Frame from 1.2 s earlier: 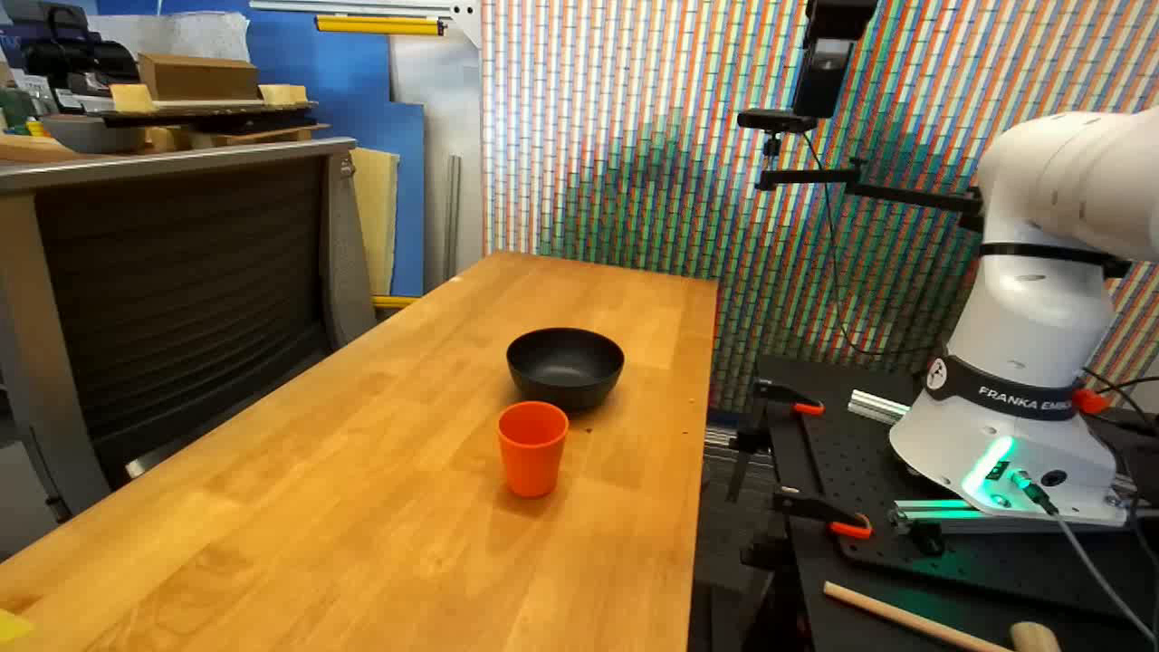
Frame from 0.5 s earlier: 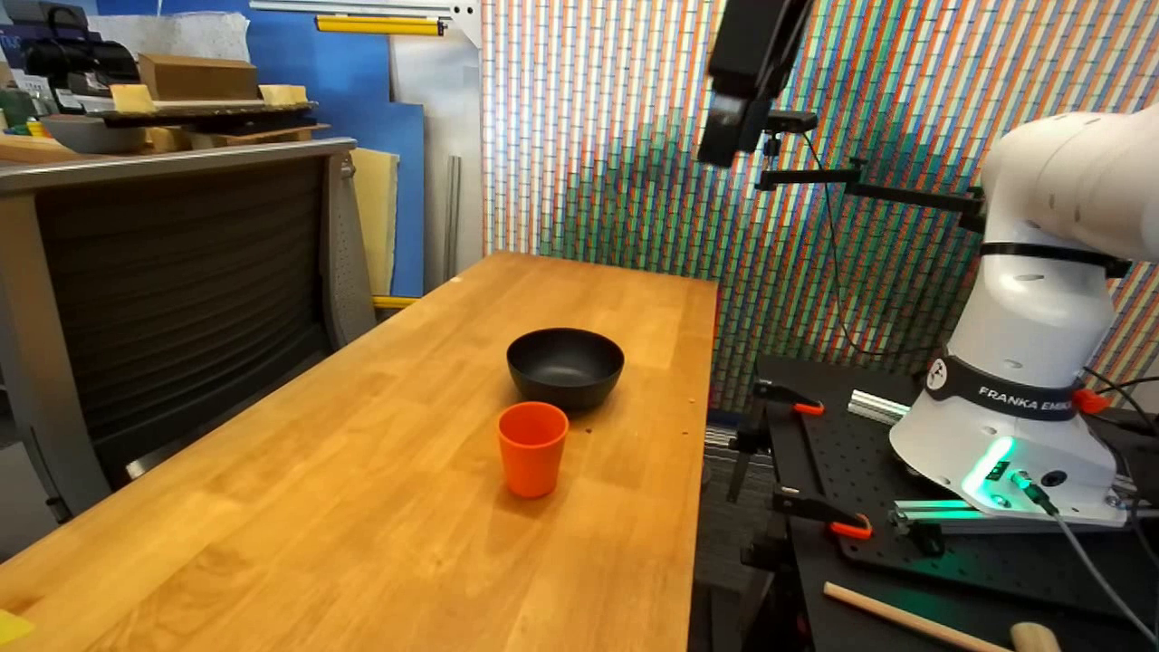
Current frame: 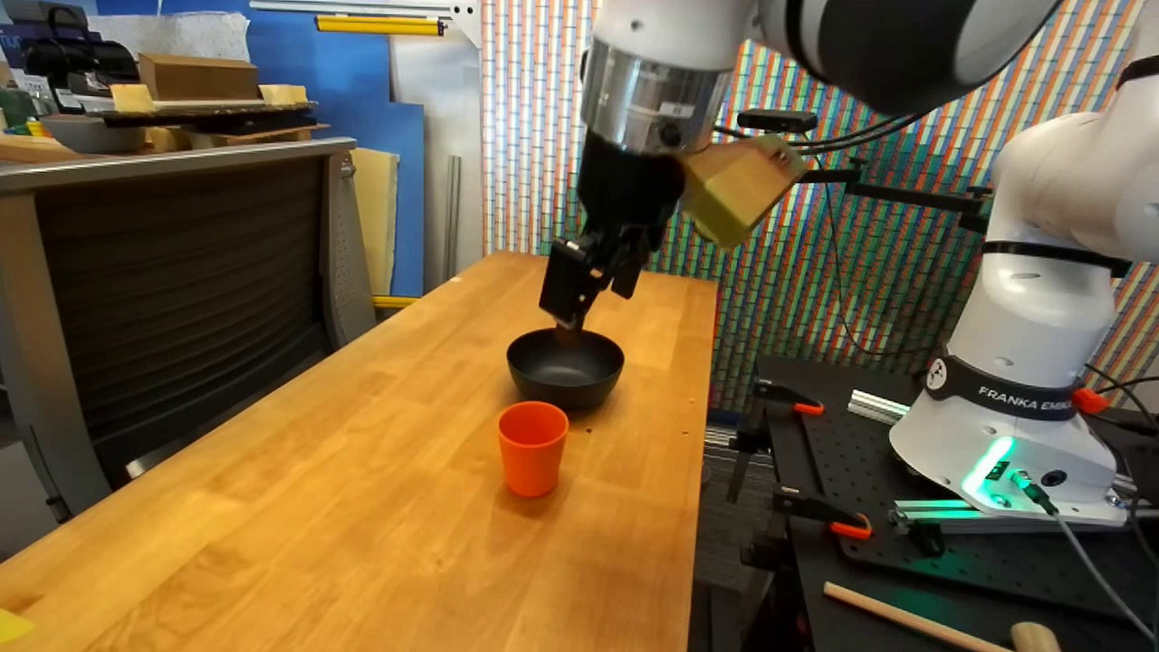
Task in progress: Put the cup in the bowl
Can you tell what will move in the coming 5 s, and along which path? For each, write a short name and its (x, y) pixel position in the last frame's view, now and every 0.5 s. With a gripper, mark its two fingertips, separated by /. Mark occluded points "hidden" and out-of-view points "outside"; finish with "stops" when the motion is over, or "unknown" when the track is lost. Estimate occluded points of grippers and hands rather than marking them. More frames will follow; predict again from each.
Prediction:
orange cup: (532, 449) (532, 449) (531, 449) (518, 451) (494, 425) (461, 320) (508, 249) (568, 268) (577, 324) (555, 361) (554, 369)
gripper: (617, 293)/(567, 338) (583, 342)/(531, 387) (568, 396)/(519, 441) (540, 419)/(521, 436) (522, 427)/(519, 430) (488, 298)/(483, 300) (530, 233)/(526, 234) (616, 250)/(613, 251) (599, 318)/(596, 319) (575, 362)/(572, 363) (583, 380)/(564, 384)

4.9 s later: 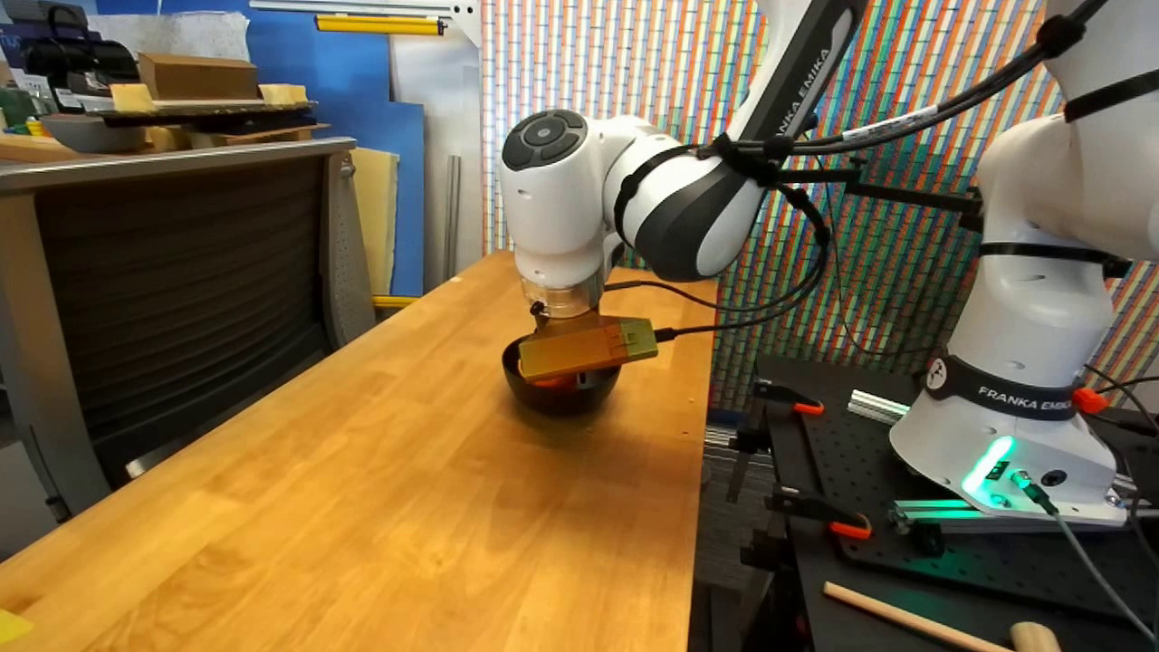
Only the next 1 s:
gripper: (579, 377)/(569, 380) (581, 376)/(533, 388) (556, 330)/(480, 346)

